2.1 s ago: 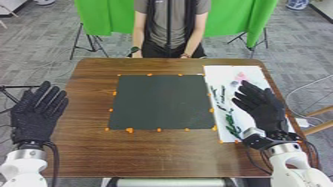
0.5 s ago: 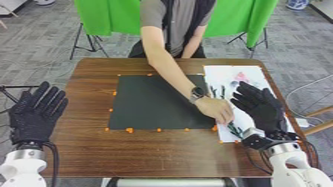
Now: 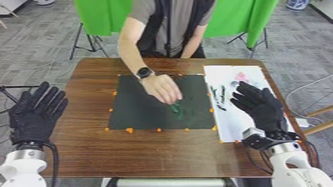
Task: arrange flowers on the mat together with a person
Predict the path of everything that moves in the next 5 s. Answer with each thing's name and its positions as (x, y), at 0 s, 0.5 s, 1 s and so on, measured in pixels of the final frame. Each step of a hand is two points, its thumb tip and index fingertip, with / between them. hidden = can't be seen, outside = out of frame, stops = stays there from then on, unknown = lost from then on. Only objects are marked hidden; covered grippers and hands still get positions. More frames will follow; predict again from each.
bright green leafy sprig: (180, 110) (131, 116) stops
olive branching sprig: hidden hidden hidden hidden (271, 125) (271, 125) (271, 125) (266, 123) (243, 115) (220, 107) (197, 101)
left robot hand: (27, 92)/(46, 83) (27, 92)/(46, 83) (26, 92)/(45, 83) (25, 93)/(45, 84) (24, 94)/(45, 84) (24, 94)/(44, 84) (24, 94)/(45, 84) (26, 95)/(46, 85) (31, 95)/(51, 86) (37, 96)/(55, 87) (43, 96)/(61, 87)
right robot hand: (266, 88)/(240, 82) (265, 88)/(239, 82) (264, 88)/(239, 81) (265, 90)/(250, 78) (262, 101)/(267, 87) (261, 117)/(273, 108) (271, 121)/(285, 115) (274, 124)/(289, 118) (250, 116)/(262, 109) (226, 108)/(234, 101) (202, 102)/(208, 94)
person's hand with wristwatch: (177, 99)/(180, 100) (131, 106)/(133, 111) (132, 103)/(135, 108) (135, 58)/(131, 64) (133, 58)/(128, 62) outside outside outside outside outside outside

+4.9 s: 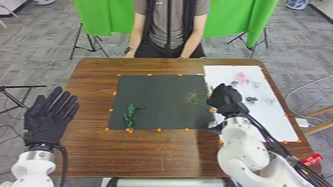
olive branching sprig: (201, 101) (179, 104) (164, 110) (160, 115) (160, 115) (159, 115) stops
left robot hand: (41, 96)/(59, 87) (50, 94)/(67, 87) (56, 94)/(72, 87) (53, 95)/(70, 88) (44, 97)/(61, 89) (45, 96)/(62, 88) (45, 95)/(62, 86) (43, 95)/(61, 86) (40, 93)/(58, 84) (33, 87)/(52, 77) (27, 87)/(46, 77)
right robot hand: (208, 102)/(213, 94) (182, 105)/(188, 95) (165, 109)/(172, 98) (163, 113)/(171, 103) (173, 109)/(184, 99) (166, 113)/(177, 103) (160, 118)/(171, 108) (158, 120)/(169, 110) (195, 94)/(210, 90) (262, 82)/(261, 68) (255, 80)/(256, 66)

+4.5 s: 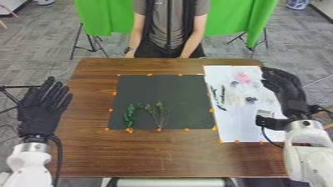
dark green forked sprig: (219, 98) (218, 98) (217, 99) (216, 99) (199, 107) (185, 114) stops
left robot hand: (33, 87)/(52, 77) (27, 87)/(46, 77) (21, 87)/(41, 76) (15, 86)/(35, 75) (18, 88)/(38, 78) (20, 90)/(40, 81) (21, 90)/(41, 81) (23, 91)/(42, 82) (24, 91)/(44, 82) (26, 92)/(45, 83) (27, 92)/(46, 83)
right robot hand: (262, 82)/(261, 68) (255, 80)/(256, 66) (247, 79)/(251, 65) (239, 77)/(246, 63) (238, 78)/(245, 64) (238, 81)/(244, 66) (239, 86)/(243, 69) (241, 92)/(241, 72) (237, 103)/(235, 84) (239, 106)/(234, 91) (237, 108)/(232, 97)
person's hand with wristwatch: outside outside outside (209, 93)/(213, 95) (194, 101)/(196, 105) (182, 108)/(183, 114) outside outside outside outside outside

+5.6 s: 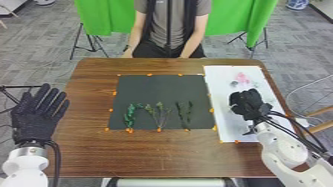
large cream flower: (232, 105) (196, 93) (132, 109) (116, 106) (115, 108) (117, 112) (120, 113) (122, 114) stops
left robot hand: (28, 92)/(47, 84) (29, 95)/(47, 87) (31, 95)/(50, 86) (39, 91)/(58, 83) (42, 88)/(61, 81) (42, 89)/(61, 82) (38, 90)/(57, 82) (34, 91)/(53, 83) (32, 91)/(51, 82) (31, 87)/(50, 78) (27, 80)/(48, 71)
right robot hand: (232, 109)/(231, 101) (199, 94)/(198, 87) (135, 108)/(132, 99) (120, 105)/(116, 97) (119, 106)/(114, 97) (127, 102)/(122, 92) (147, 85)/(142, 72) (167, 67)/(162, 52) (205, 64)/(205, 45) (241, 70)/(249, 47) (243, 70)/(251, 47)

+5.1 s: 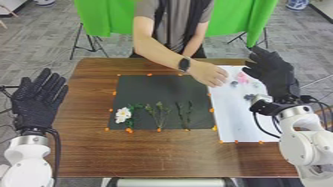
dark blue flower: (250, 98) (206, 98) (161, 98) (135, 99) stops
small white flower: hidden hidden hidden (269, 101) (269, 101) (269, 101) (269, 101) (267, 102) (263, 103) (221, 97) (170, 90)
left robot hand: (26, 78)/(47, 69) (27, 80)/(47, 71) (27, 82)/(47, 73) (27, 85)/(47, 76) (27, 88)/(46, 79) (27, 91)/(46, 82) (30, 94)/(49, 86) (30, 96)/(49, 88) (33, 95)/(52, 87) (34, 94)/(53, 86) (36, 92)/(55, 85)
right robot hand: (243, 70)/(251, 47) (250, 72)/(256, 51) (257, 74)/(260, 55) (261, 79)/(264, 61) (262, 89)/(268, 70) (262, 99)/(271, 78) (272, 104)/(277, 87) (268, 109)/(267, 99) (264, 105)/(266, 98) (224, 99)/(225, 92) (174, 92)/(175, 85)
person's hand with wristwatch: (224, 78)/(228, 76) (190, 82)/(192, 85) (156, 87)/(156, 93) (136, 89)/(134, 98) outside outside outside outside outside outside outside

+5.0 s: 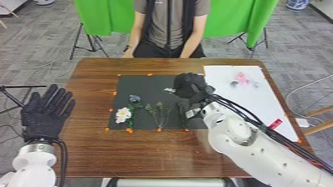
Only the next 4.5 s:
small white flower: (170, 90) (147, 101) (150, 100) (152, 104) (152, 106) stops
small blue-gray flower: (234, 84) (234, 84) (234, 84) (234, 84) (234, 84) (234, 84) (234, 84) (234, 84) (234, 84) (225, 84)
left robot hand: (36, 92)/(55, 85) (41, 95)/(59, 88) (41, 98)/(59, 90) (39, 99)/(58, 91) (37, 99)/(56, 91) (36, 96)/(55, 88) (32, 94)/(51, 85) (24, 89)/(44, 80) stops
right robot hand: (174, 92)/(175, 85) (152, 103)/(150, 95) (155, 102)/(152, 92) (157, 103)/(153, 92) (160, 100)/(156, 87) (179, 78)/(178, 61) (230, 71)/(231, 50) (255, 82)/(258, 61) (259, 83)/(262, 63) (259, 82)/(261, 63)
person's hand with wristwatch: outside outside outside outside outside outside outside (136, 55)/(132, 58) (183, 59)/(183, 64) (227, 81)/(229, 84)

